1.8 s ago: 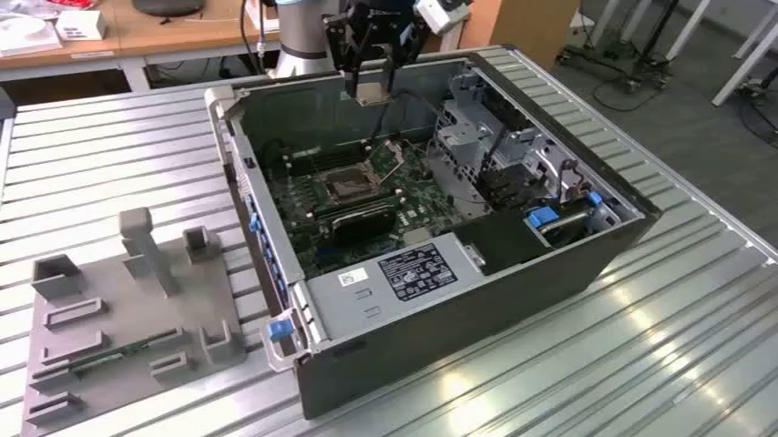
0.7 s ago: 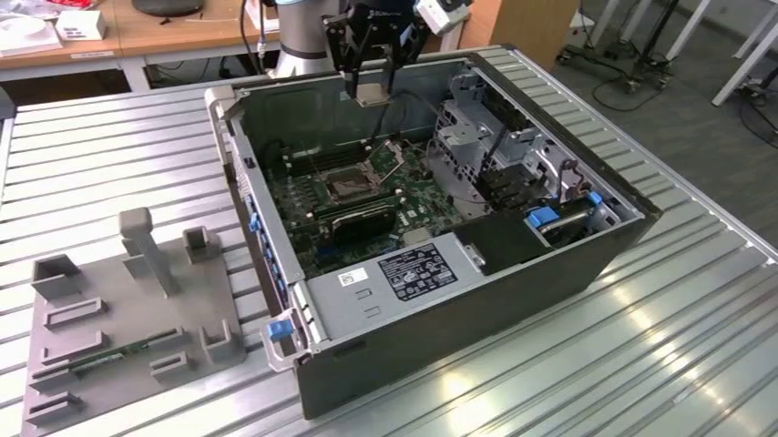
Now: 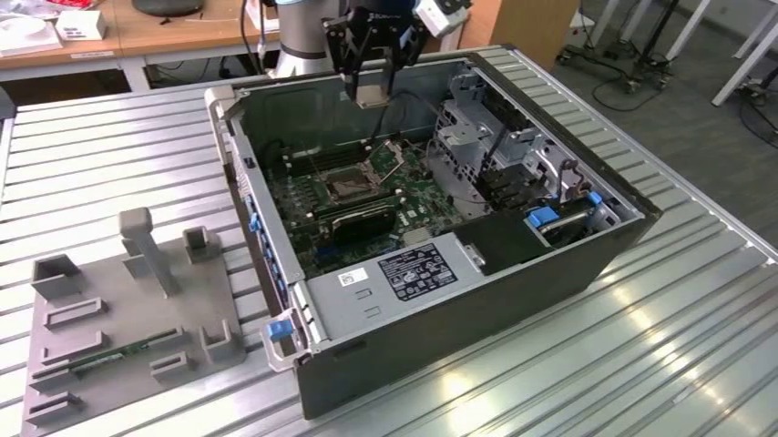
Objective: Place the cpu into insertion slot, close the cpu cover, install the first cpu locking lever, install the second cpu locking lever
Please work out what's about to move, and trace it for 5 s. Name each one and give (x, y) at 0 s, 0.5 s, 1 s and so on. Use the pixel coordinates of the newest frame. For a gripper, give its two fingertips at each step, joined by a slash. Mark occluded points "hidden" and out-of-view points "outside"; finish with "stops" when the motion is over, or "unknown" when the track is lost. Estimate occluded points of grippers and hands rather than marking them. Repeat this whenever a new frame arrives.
silver CPU chip: (372, 96) (371, 97) (371, 100) (371, 101) (371, 102) (371, 103) (371, 105) (371, 108) stops
gripper: (384, 92)/(354, 95) (383, 94)/(353, 97) (383, 95)/(353, 99) (383, 97)/(353, 101) (383, 97)/(353, 101) (383, 97)/(353, 101) (383, 100)/(353, 104) (383, 103)/(353, 107) stops

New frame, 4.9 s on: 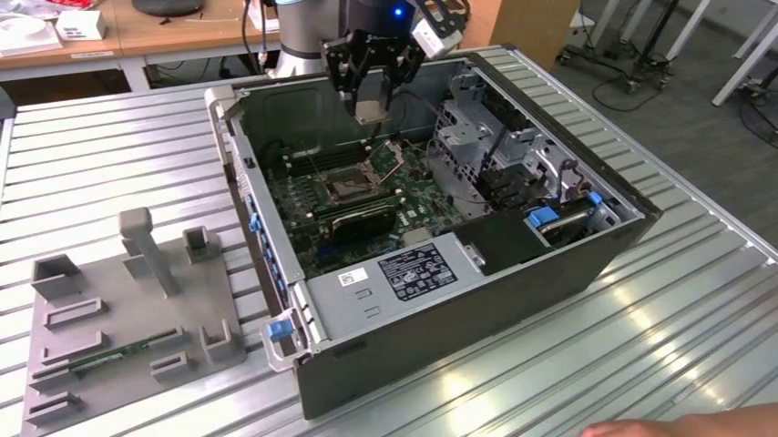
silver CPU chip: (371, 112) (370, 115) (370, 117) (370, 119) (370, 120) (370, 121) (369, 124) (367, 129) (366, 134) (364, 139) (363, 142)
gripper: (382, 107)/(353, 111) (382, 109)/(353, 113) (381, 114)/(353, 118) (381, 116)/(352, 120) (381, 116)/(352, 120) (381, 116)/(352, 121) (381, 119)/(352, 123) (379, 124)/(351, 128) (377, 129)/(349, 133) (376, 133)/(348, 137) (375, 137)/(348, 142)

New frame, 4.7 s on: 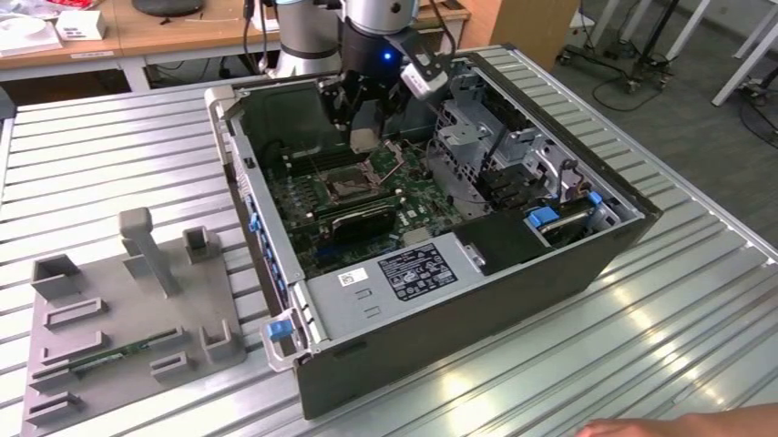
gripper: (376, 135)/(348, 139) (375, 139)/(347, 144) (374, 141)/(347, 147) (374, 142)/(347, 147) (375, 143)/(347, 147) (376, 144)/(348, 146) (377, 145)/(348, 146) (378, 147)/(349, 146) stops

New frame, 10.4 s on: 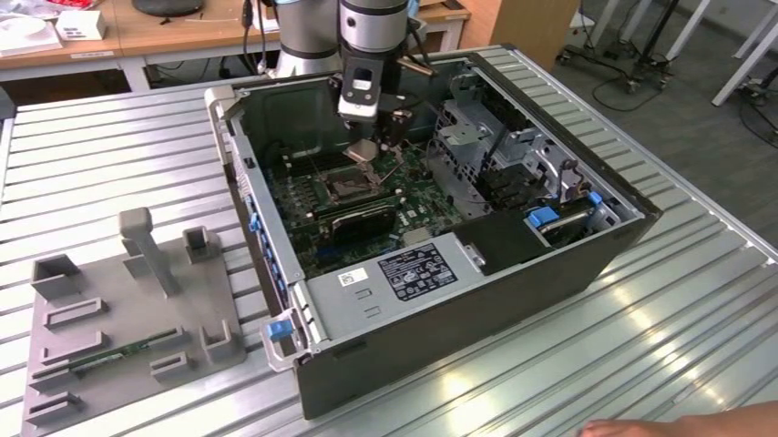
gripper: (382, 157)/(360, 144) (382, 159)/(362, 144) (381, 160)/(363, 144) (381, 161)/(365, 145) (380, 162)/(366, 145) (379, 163)/(368, 145) (379, 163)/(368, 146) (378, 164)/(367, 146) (375, 166)/(365, 148) (373, 169)/(362, 151) (372, 172)/(361, 153)

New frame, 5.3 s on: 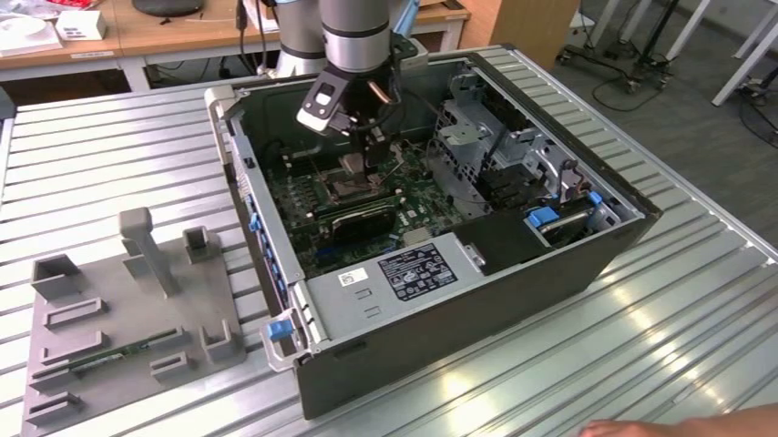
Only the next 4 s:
silver CPU chip: (355, 161) (353, 163) (352, 164) (351, 165) (350, 166) (349, 169) (348, 171) stops
gripper: (372, 174)/(361, 155) (370, 176)/(359, 158) (369, 176)/(358, 158) (367, 176)/(356, 158) (366, 176)/(355, 158) (365, 177)/(354, 160) (364, 181)/(354, 163) stops

